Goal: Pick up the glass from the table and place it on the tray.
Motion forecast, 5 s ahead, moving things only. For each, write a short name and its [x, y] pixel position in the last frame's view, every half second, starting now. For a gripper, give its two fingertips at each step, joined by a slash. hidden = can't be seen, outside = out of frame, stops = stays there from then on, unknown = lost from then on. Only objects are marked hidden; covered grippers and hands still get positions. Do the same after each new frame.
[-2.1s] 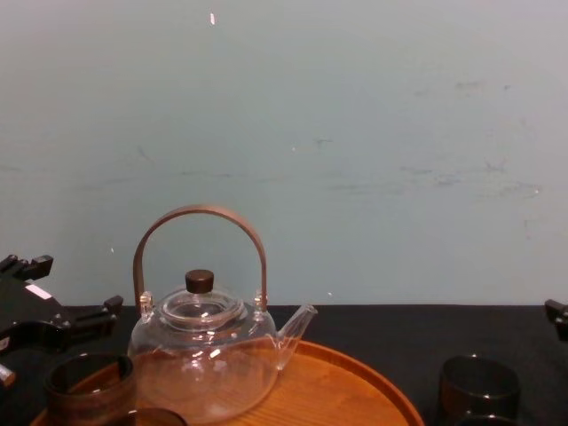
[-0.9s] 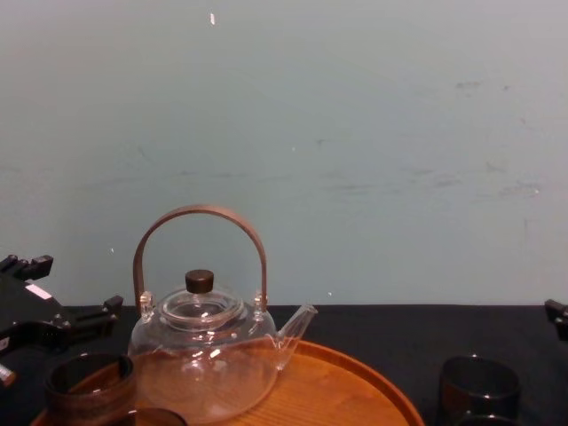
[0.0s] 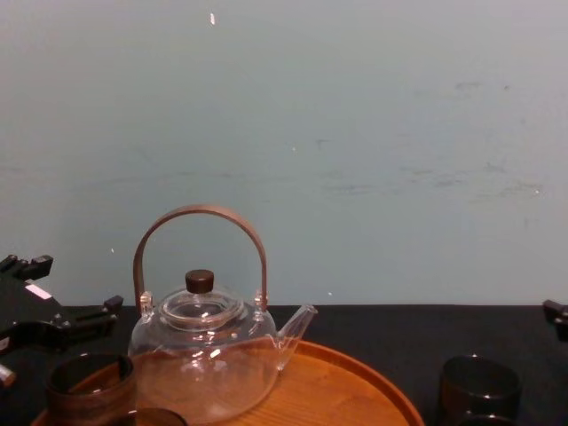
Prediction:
right gripper: [547, 310]/[566, 272] [549, 318]/[566, 280] [557, 373]/[566, 331] [561, 422]/[566, 375] outside [513, 424]/[559, 424] [497, 424]/[543, 424] [477, 424]/[524, 424] [458, 424]/[506, 421] [456, 424]/[500, 417] [461, 424]/[503, 412]

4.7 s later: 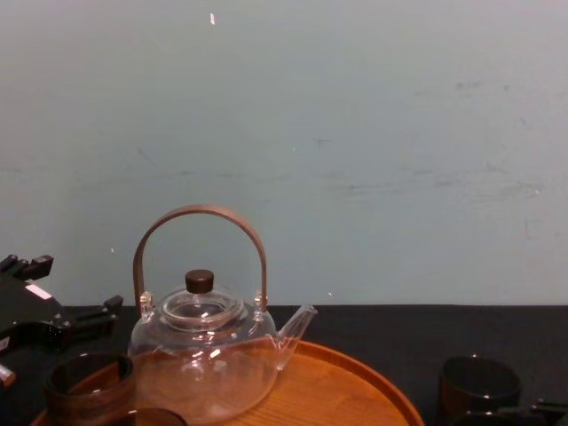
smoky brown glass: [486, 420] [491, 418] [484, 406] [462, 381] [413, 388] [359, 402] [315, 414] [314, 418] stops
right gripper: [457, 424]/[500, 417] [464, 424]/[505, 408] [459, 414]/[496, 383] [437, 384]/[468, 334] [389, 393]/[419, 346] [335, 411]/[364, 373] [291, 424]/[320, 397] [291, 424]/[320, 410] [290, 424]/[320, 422] [295, 424]/[328, 422] [301, 424]/[337, 422]

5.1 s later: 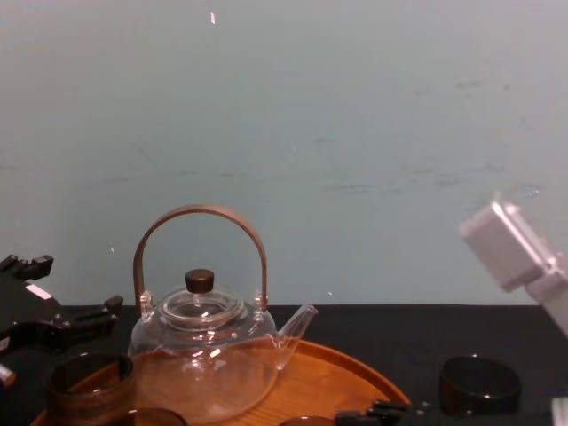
smoky brown glass: [479, 395] [479, 395] [479, 395] [479, 395] [479, 395] [479, 395] [479, 395] [480, 395] [481, 394] [482, 393] [486, 375]
right gripper: [302, 424]/[338, 422] [373, 424]/[411, 424] [457, 424]/[504, 405] [459, 424]/[514, 400] [460, 424]/[523, 396] [461, 424]/[532, 391] [450, 417]/[511, 381] [441, 410]/[494, 373] [444, 408]/[496, 372] [446, 407]/[498, 372] [454, 383]/[502, 350]

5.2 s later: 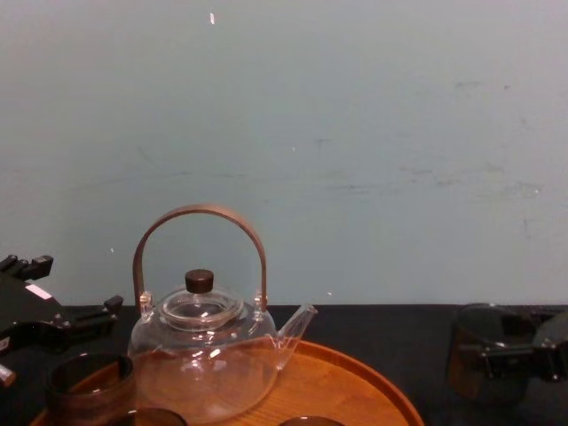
smoky brown glass: [491, 355] [443, 330] [399, 334] [362, 350] [348, 380] [348, 388] stops
right gripper: [460, 356]/[506, 324] [413, 332]/[457, 298] [368, 338]/[412, 302] [330, 355]/[374, 317] [318, 388]/[359, 348] [316, 398]/[360, 357] [317, 403]/[363, 359] [321, 399]/[370, 356] [360, 394]/[406, 348] [420, 379]/[464, 333] [479, 343]/[532, 305]

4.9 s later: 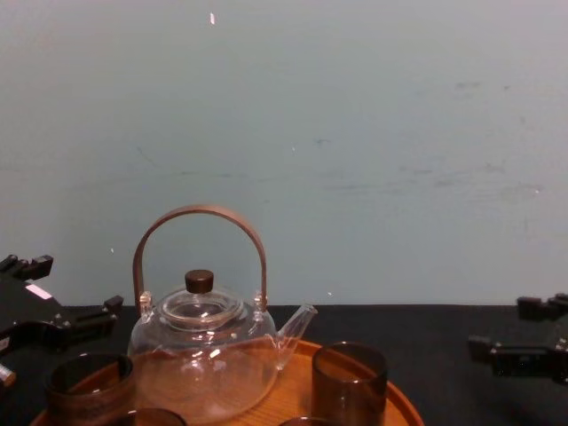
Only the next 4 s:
right gripper: [471, 348]/[520, 308] [501, 328]/[566, 297] [505, 333]/[566, 301] [508, 338]/[566, 305] stops

